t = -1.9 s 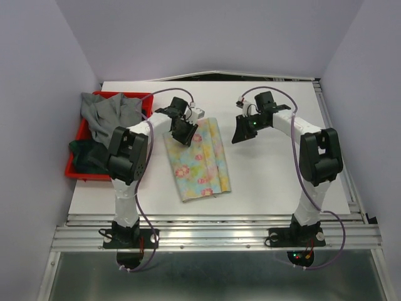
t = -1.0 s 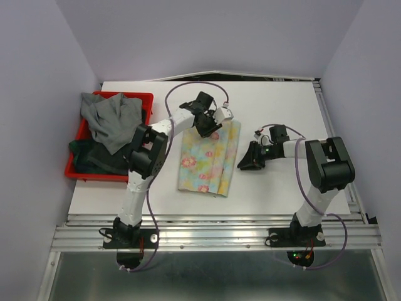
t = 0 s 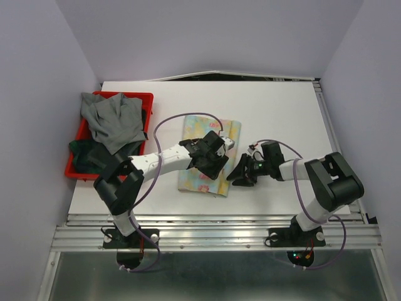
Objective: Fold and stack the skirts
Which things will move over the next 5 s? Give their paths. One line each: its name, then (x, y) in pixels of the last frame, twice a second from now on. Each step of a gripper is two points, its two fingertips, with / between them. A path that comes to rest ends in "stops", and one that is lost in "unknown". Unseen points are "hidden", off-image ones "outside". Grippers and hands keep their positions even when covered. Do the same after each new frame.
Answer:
robot's left gripper: (210, 172)/(217, 178) (215, 178)/(223, 184) (217, 185)/(218, 186) (222, 183)/(222, 183) (228, 186)/(228, 186) (225, 179)/(232, 184) (203, 133)/(218, 143) (209, 154)/(214, 159) (206, 164)/(207, 164) (212, 167)/(213, 167) (204, 129)/(206, 129)
robot's right gripper: (227, 179)/(232, 183) (227, 184)/(228, 185) (227, 185)/(227, 185) (227, 185)/(227, 185) (227, 185)/(227, 185) (226, 181)/(229, 183) (241, 154)/(249, 157) (226, 137)/(230, 140) (224, 139)/(227, 142) (224, 133)/(227, 134) (225, 120)/(229, 122)

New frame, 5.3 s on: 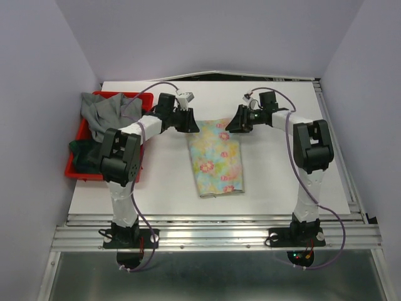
pastel floral skirt: (216, 157) (216, 156) (216, 156) (216, 156) (216, 156) (216, 156) (216, 155) (216, 159) (216, 162) (217, 165) (217, 167)
robot's left gripper: (197, 130)/(199, 130) (190, 129)/(194, 130) (197, 129)/(201, 132) (205, 165)/(207, 170) (218, 184)/(219, 193) (218, 188)/(218, 196) (221, 190)/(221, 190) (221, 199)/(221, 199) (223, 203)/(223, 203) (223, 198)/(223, 198) (225, 192)/(225, 192)
robot's right gripper: (225, 129)/(229, 131) (226, 132)/(230, 134) (235, 163)/(238, 166) (236, 182)/(238, 185) (236, 181)/(238, 184) (236, 181)/(238, 184) (236, 182)/(238, 184) (231, 148)/(237, 151) (227, 137)/(232, 140) (229, 146)/(232, 149) (232, 168)/(235, 171)

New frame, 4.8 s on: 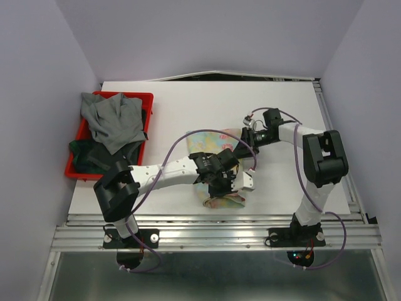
pastel floral skirt: (217, 167) (217, 168) (218, 171) (219, 172) (219, 174) (219, 175) (218, 176) (218, 171) (217, 169) (217, 171) (217, 173)
robot's left gripper: (223, 197)/(223, 197) (225, 190)/(225, 190) (224, 203)/(224, 209) (225, 207)/(225, 218) (224, 209)/(223, 218) (226, 212)/(226, 217) (229, 215)/(229, 215) (232, 192)/(232, 192) (229, 190)/(229, 190) (228, 193)/(228, 193) (229, 194)/(229, 194)
robot's right gripper: (231, 156)/(234, 158) (233, 170)/(235, 172) (233, 171)/(236, 173) (234, 174)/(237, 176) (235, 176)/(237, 178) (235, 178)/(237, 180) (235, 179)/(237, 180) (236, 180)/(238, 181) (234, 164)/(238, 166) (229, 141)/(233, 142) (220, 143)/(225, 143)

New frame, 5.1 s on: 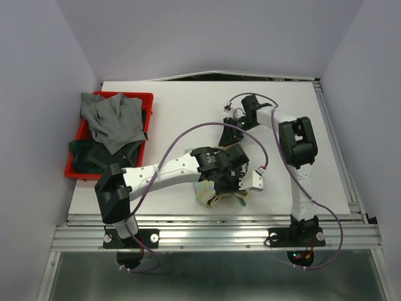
pastel floral skirt: (217, 174) (219, 176) (219, 176) (219, 176) (219, 175) (219, 174) (220, 174) (220, 173) (220, 170) (220, 169) (220, 166)
robot's left gripper: (228, 192)/(228, 192) (226, 162)/(226, 162) (222, 157)/(222, 157) (218, 159)/(218, 159) (215, 151)/(216, 160) (211, 134)/(216, 144) (212, 164)/(216, 168) (204, 173)/(208, 175) (203, 157)/(211, 161) (180, 104)/(197, 116) (159, 115)/(178, 124)
robot's right gripper: (220, 146)/(224, 146) (221, 154)/(223, 154) (221, 157)/(223, 157) (221, 157)/(223, 157) (221, 157)/(223, 158) (220, 143)/(224, 143) (228, 128)/(232, 127) (226, 168)/(230, 171) (227, 158)/(234, 160) (210, 163)/(222, 157) (216, 171)/(227, 165)

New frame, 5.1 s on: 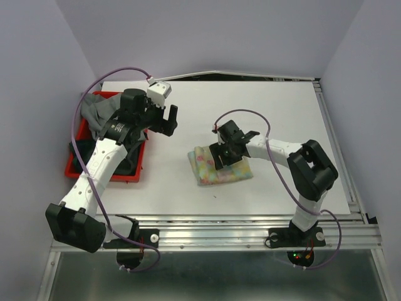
pastel floral skirt: (220, 165) (254, 146) (268, 132) (269, 131) (274, 122) (283, 106) (289, 95) stops
robot's left gripper: (158, 115)/(177, 124) (159, 116)/(178, 125) (160, 118)/(178, 127) (161, 118)/(179, 127) (160, 117)/(178, 126) (159, 120)/(177, 129) (159, 121)/(177, 130) (143, 99)/(162, 106) (100, 107)/(121, 112) (106, 132)/(123, 139) (116, 134)/(116, 134)
robot's right gripper: (218, 167)/(230, 162) (252, 150)/(263, 146) (267, 135)/(279, 131) (268, 121)/(282, 120) (262, 141)/(276, 141) (280, 115)/(293, 116) (283, 106)/(297, 106) (285, 93)/(304, 93) (279, 124)/(297, 123) (271, 147)/(287, 147) (269, 149)/(285, 149)

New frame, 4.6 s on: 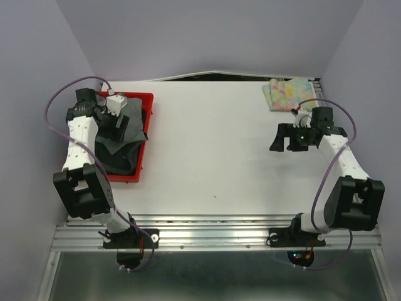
light gray skirt: (114, 121) (117, 118) (137, 96) (186, 125) (234, 155) stops
robot's left gripper: (106, 132)/(123, 139) (113, 120)/(113, 120) (140, 66)/(140, 66) (203, 106)/(203, 106) (223, 133)/(228, 138) (220, 116)/(230, 125) (209, 121)/(218, 136) (237, 142)/(246, 160) (245, 154)/(256, 172) (246, 151)/(258, 168) (237, 151)/(241, 156)
robot's right gripper: (270, 148)/(286, 148) (269, 148)/(285, 148) (268, 142)/(284, 142) (267, 136)/(278, 134) (256, 144)/(265, 140) (249, 151)/(258, 148) (250, 142)/(256, 142) (260, 142)/(269, 143) (260, 146)/(265, 148) (263, 145)/(263, 145) (265, 144)/(265, 144)

